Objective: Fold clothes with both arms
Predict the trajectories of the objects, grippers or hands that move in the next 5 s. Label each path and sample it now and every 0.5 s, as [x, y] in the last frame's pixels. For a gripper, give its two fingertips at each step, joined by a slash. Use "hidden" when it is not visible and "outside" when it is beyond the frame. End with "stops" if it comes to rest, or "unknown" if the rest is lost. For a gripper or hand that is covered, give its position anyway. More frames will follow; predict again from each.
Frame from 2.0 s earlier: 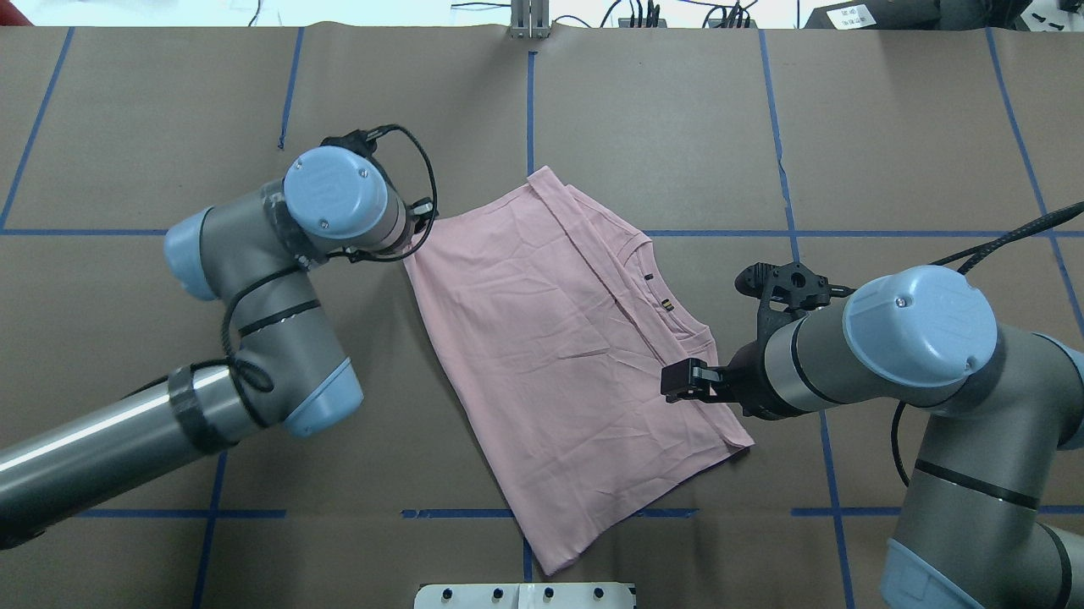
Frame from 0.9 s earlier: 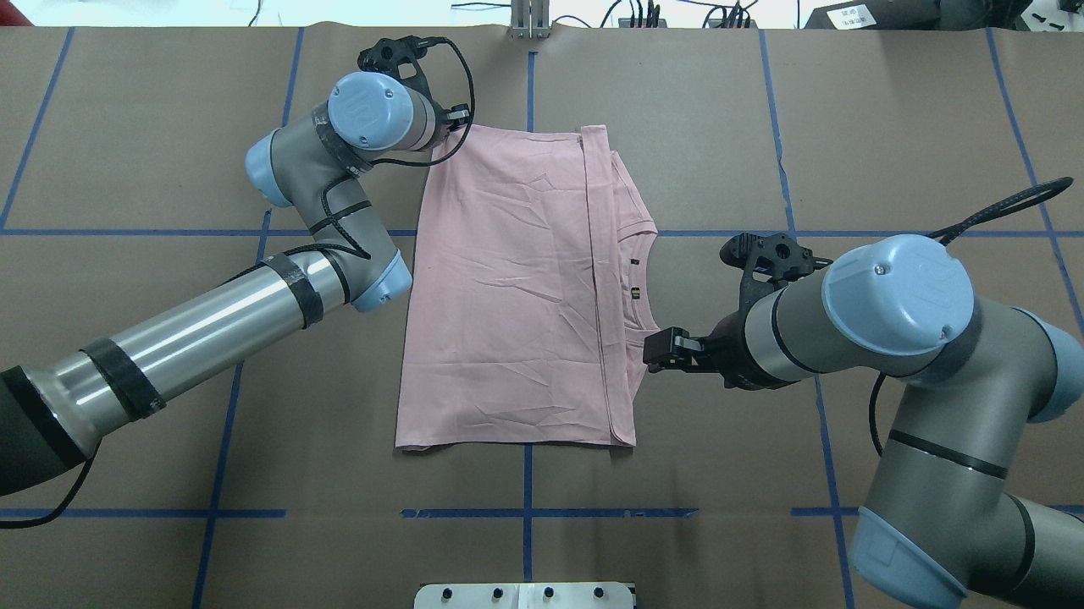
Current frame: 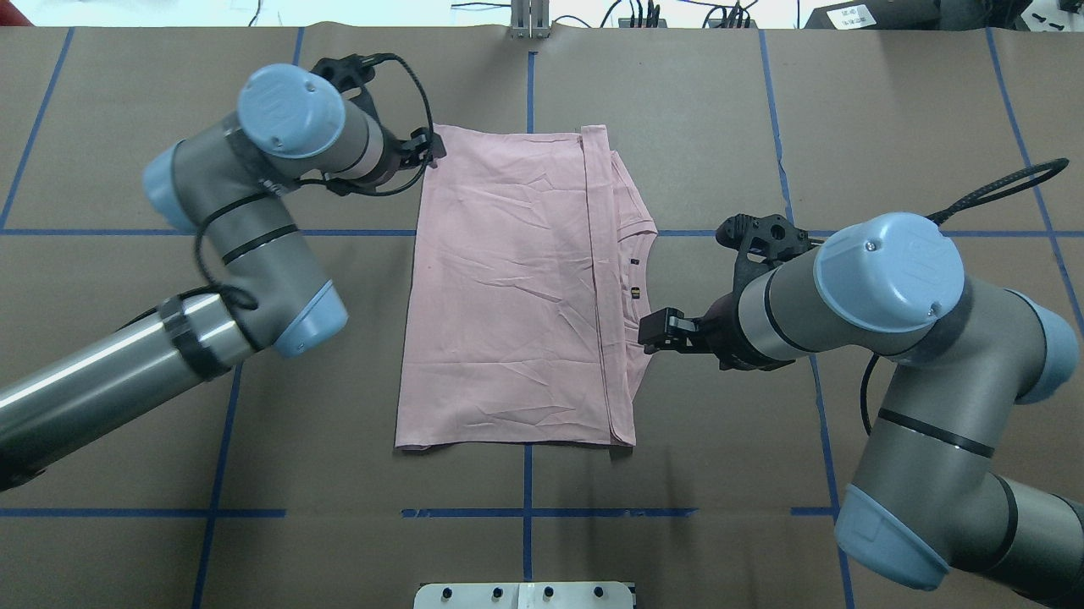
robot's left gripper: [377, 187]/[432, 165] [362, 343]/[417, 306] [384, 457]/[435, 414] [386, 472]/[435, 429] [382, 467]/[429, 426] [396, 455]/[421, 433] [415, 445]/[420, 440] [418, 435]/[419, 435] stops
robot's right gripper: [649, 347]/[718, 361] [647, 341]/[715, 356] [650, 335]/[718, 350] [650, 333]/[718, 348] [650, 333]/[718, 348] [651, 332]/[719, 347] [653, 331]/[721, 347] [649, 343]/[716, 359] [617, 375]/[679, 403] [585, 376]/[642, 406] [587, 386]/[643, 415]

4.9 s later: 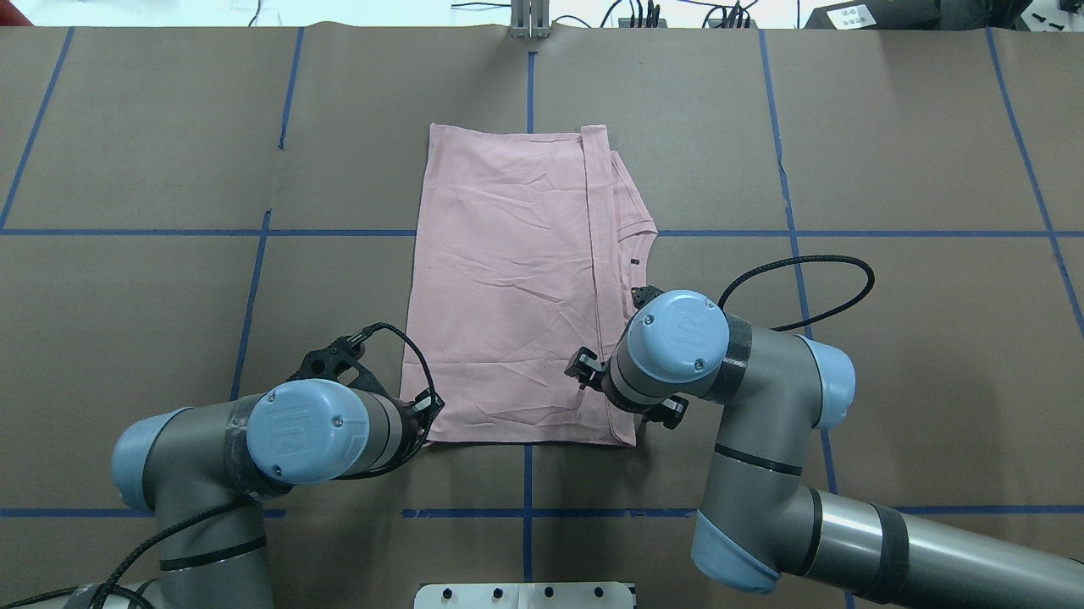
pink shirt: [523, 288] [523, 288] [523, 288] [524, 290] [525, 293] [530, 320] [534, 339] [535, 318] [539, 296] [547, 270] [541, 254]
robot's left gripper: [417, 430]/[418, 430] [417, 430]/[418, 430] [417, 428]/[418, 428] [417, 426]/[418, 426] [412, 431]/[413, 430] [416, 471]/[416, 470] [423, 488]/[424, 488] [421, 405]/[422, 405] [427, 353]/[428, 352] [438, 250]/[438, 250] [385, 148]/[407, 133]
robot's right gripper: [586, 384]/[642, 413] [589, 390]/[644, 418] [603, 401]/[624, 412] [607, 402]/[610, 404] [609, 401]/[612, 402] [616, 435]/[619, 436] [613, 444]/[616, 445] [626, 380]/[629, 382] [620, 330]/[623, 331] [611, 243]/[614, 245] [604, 159]/[626, 173]

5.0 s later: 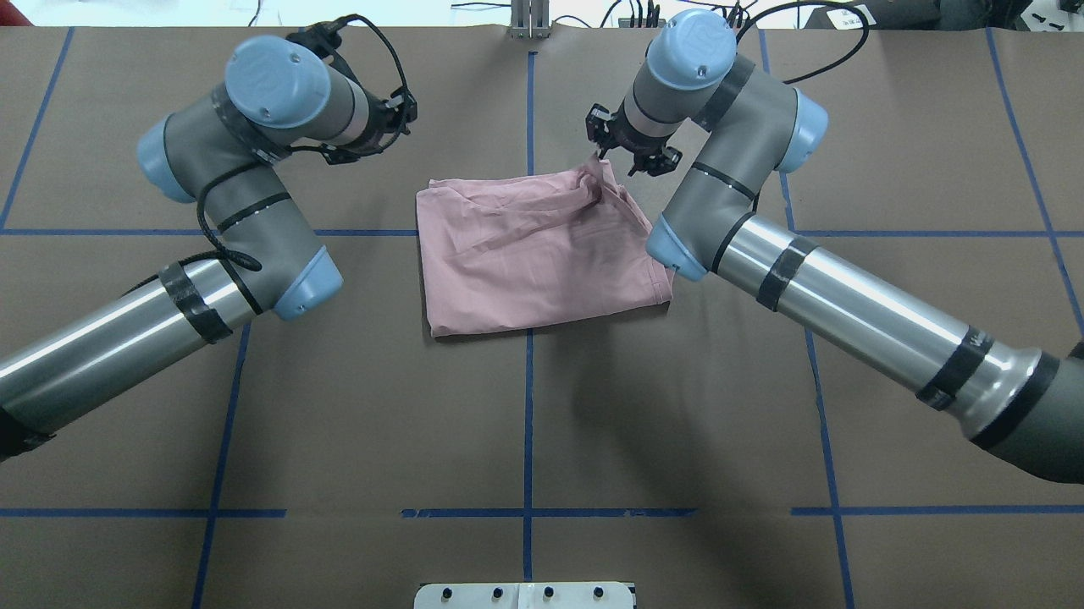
robot's left gripper: [381, 145]/[405, 129] [350, 135]/[400, 104] [243, 97]/[300, 74] [22, 83]/[91, 83] outside outside outside outside outside outside outside
robot's right gripper: [605, 154]/[632, 169] [635, 105]/[685, 129] [768, 56]/[829, 66] [1030, 59]/outside outside outside outside outside stops

